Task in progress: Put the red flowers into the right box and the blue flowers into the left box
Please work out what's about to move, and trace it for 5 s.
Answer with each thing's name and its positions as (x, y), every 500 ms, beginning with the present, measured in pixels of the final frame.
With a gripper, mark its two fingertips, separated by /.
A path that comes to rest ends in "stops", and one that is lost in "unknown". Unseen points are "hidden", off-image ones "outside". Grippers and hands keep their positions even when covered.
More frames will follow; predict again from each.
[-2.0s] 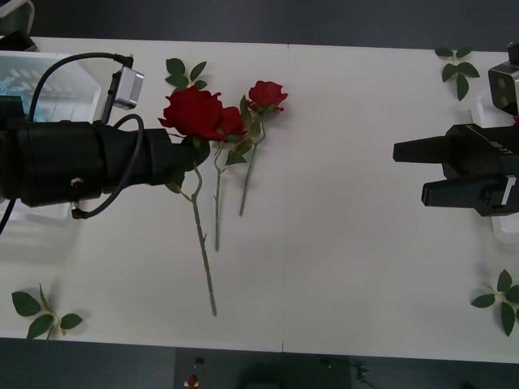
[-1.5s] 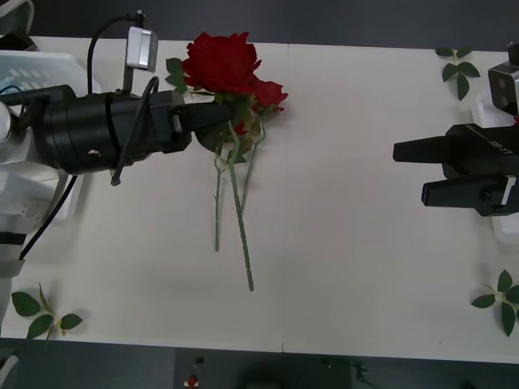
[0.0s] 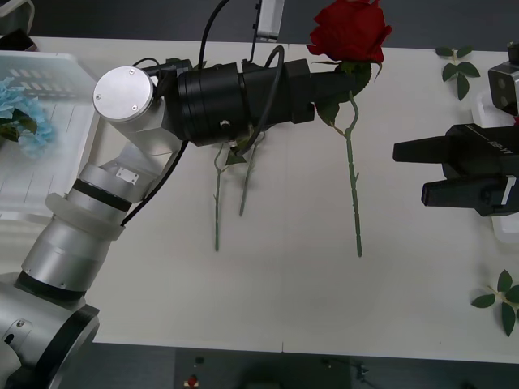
large red rose: (350, 116) (350, 114) (349, 114) (348, 115) (343, 117) (341, 120) (340, 122) (339, 121) (340, 117) (416, 77) (505, 71)
robot's left gripper: (355, 76)/(355, 76) (355, 74)/(355, 74) (354, 74)/(354, 74) (354, 75)/(354, 75) (345, 78)/(345, 78) (344, 80)/(344, 80) (344, 85)/(344, 85) (344, 88)/(343, 88) (338, 86)/(328, 84) (210, 143)/(204, 133) (197, 158)/(173, 144)
robot's right gripper: (423, 189)/(395, 152) (423, 189)/(395, 152) (423, 189)/(395, 152) (420, 201)/(393, 165) (411, 220)/(393, 189) (366, 225)/(356, 195) (325, 204)/(321, 187) (322, 193)/(322, 193) (323, 189)/(323, 189) (408, 141)/(408, 141) outside

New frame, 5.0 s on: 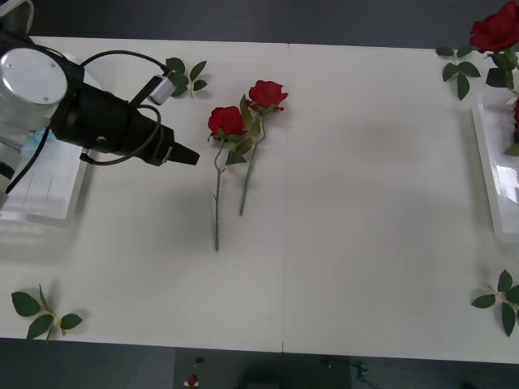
large red rose: (505, 71) hidden hidden (508, 133) stops
small red rose: (225, 169) (225, 169) (224, 168) (223, 167) (221, 166) (232, 149) (233, 121) (292, 111) (362, 117) (381, 120) (382, 120)
small red rose: (258, 139) (258, 139) (258, 139) (258, 139) (258, 139) (273, 144) (280, 147) stops
robot's left gripper: (197, 158)/(173, 144) (255, 177)/(221, 161) (251, 182)/(218, 164) (232, 168)/(208, 156) (221, 173)/(204, 164) (229, 167)/(229, 167) (217, 123)/(217, 123) (291, 119)/(291, 119) (376, 139)/(376, 139) (391, 145)/(390, 144) (391, 139)/(391, 139)
robot's right gripper: outside outside outside outside (494, 134)/outside (402, 152)/(418, 151) (400, 180)/(408, 158) (408, 194)/(399, 163) (409, 195)/(399, 164) (397, 205)/(393, 173) (364, 219)/(362, 191)

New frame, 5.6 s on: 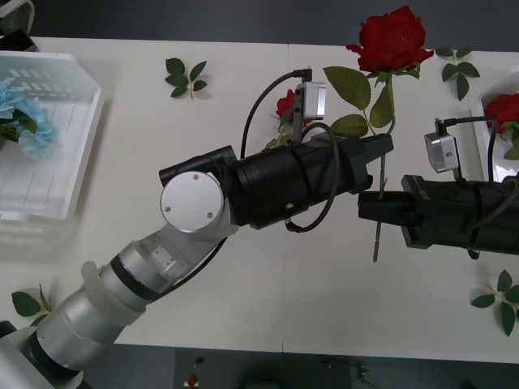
small red rose: (382, 121) (384, 118) (385, 114) hidden hidden hidden (516, 113) stops
small red rose: (280, 147) (280, 147) (280, 147) (280, 147) (280, 147) (280, 147) (280, 147) (280, 147) (287, 153) (225, 181) (217, 200)
robot's left gripper: (391, 139)/(391, 139) (390, 137)/(390, 137) (380, 136)/(352, 136) (275, 124)/(259, 122) (244, 114)/(223, 109) (264, 133)/(239, 117) (274, 168)/(252, 145) (278, 180)/(262, 165) (262, 174)/(262, 174) (201, 204)/(201, 204) (197, 218)/(177, 199)
robot's right gripper: (358, 206)/(357, 199) (358, 201)/(358, 200) (358, 199)/(358, 199) (393, 164)/(393, 163) outside outside outside outside (513, 153)/outside (448, 157)/(448, 143) (433, 170)/(422, 148)

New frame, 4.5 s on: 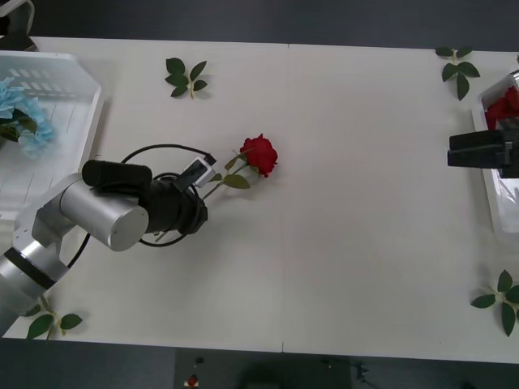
small red rose: (225, 181) (217, 200) (217, 201) (217, 201) (229, 180) (269, 131) (348, 108) (391, 103) (389, 102) (392, 99) (422, 103)
robot's left gripper: (201, 204)/(201, 204) (197, 218)/(177, 199) (245, 191)/(216, 167) (238, 190)/(227, 180) (248, 178)/(248, 178) (274, 92)/(274, 92) (353, 38)/(352, 38) (402, 58)/(401, 58) (400, 60)/(399, 60) (391, 64)/(370, 70) (281, 125)/(255, 124)
robot's right gripper: (448, 157)/(448, 143) (433, 170)/(422, 148) (424, 179)/(409, 158) (421, 178)/(405, 158) (421, 178)/(405, 157) (423, 174)/(406, 154) (419, 175)/(400, 154) (393, 180)/(374, 160) (384, 172)/(382, 170) (383, 171)/(383, 171) (407, 161)/(407, 161)

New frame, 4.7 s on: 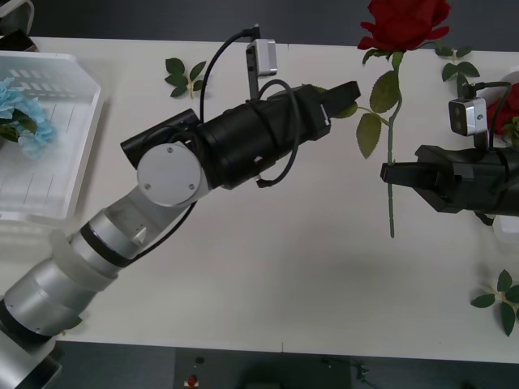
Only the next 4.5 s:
small red rose: (394, 98) (440, 106) (486, 114) (513, 128) (487, 154) (448, 173) stops
robot's left gripper: (355, 86)/(325, 91) (250, 143)/(226, 130) (206, 187)/(190, 152) (192, 155)/(175, 116) stops
robot's right gripper: (383, 171)/(383, 171) (458, 164)/(458, 164) outside outside outside outside (494, 176)/outside (500, 159)/(491, 147) outside/(504, 181) outside/(498, 194)

